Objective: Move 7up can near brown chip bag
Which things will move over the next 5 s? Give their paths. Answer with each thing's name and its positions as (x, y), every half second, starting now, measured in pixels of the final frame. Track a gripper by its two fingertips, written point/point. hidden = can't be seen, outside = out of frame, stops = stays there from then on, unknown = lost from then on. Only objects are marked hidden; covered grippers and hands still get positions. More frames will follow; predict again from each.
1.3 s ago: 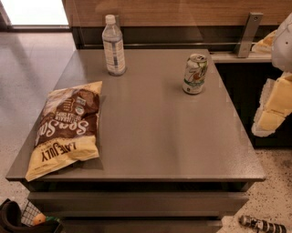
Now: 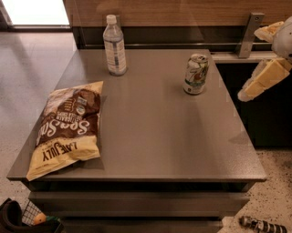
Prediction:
green and white 7up can: (195, 74) (195, 74) (195, 74) (195, 74) (195, 74) (194, 74) (193, 74) (190, 71) (181, 72) (164, 84) (137, 112)
robot gripper: (240, 97)/(255, 33) (219, 89)/(243, 39) (203, 85)/(231, 44) (191, 82)/(218, 48) (186, 77)/(208, 51) (183, 72)/(199, 53) (181, 67)/(190, 56) (178, 63)/(186, 52) (167, 64)/(176, 51) (147, 76)/(157, 61) (117, 108)/(128, 88)

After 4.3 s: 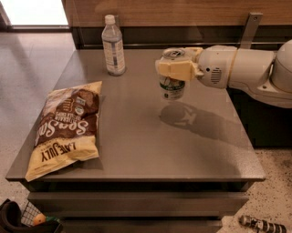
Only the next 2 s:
green and white 7up can: (173, 74) (146, 103) (129, 118) (121, 124) (121, 124)
robot gripper: (157, 66)/(167, 52) (127, 97)/(138, 79) (110, 116)/(120, 94) (103, 123)/(113, 100) (103, 123)/(113, 100)

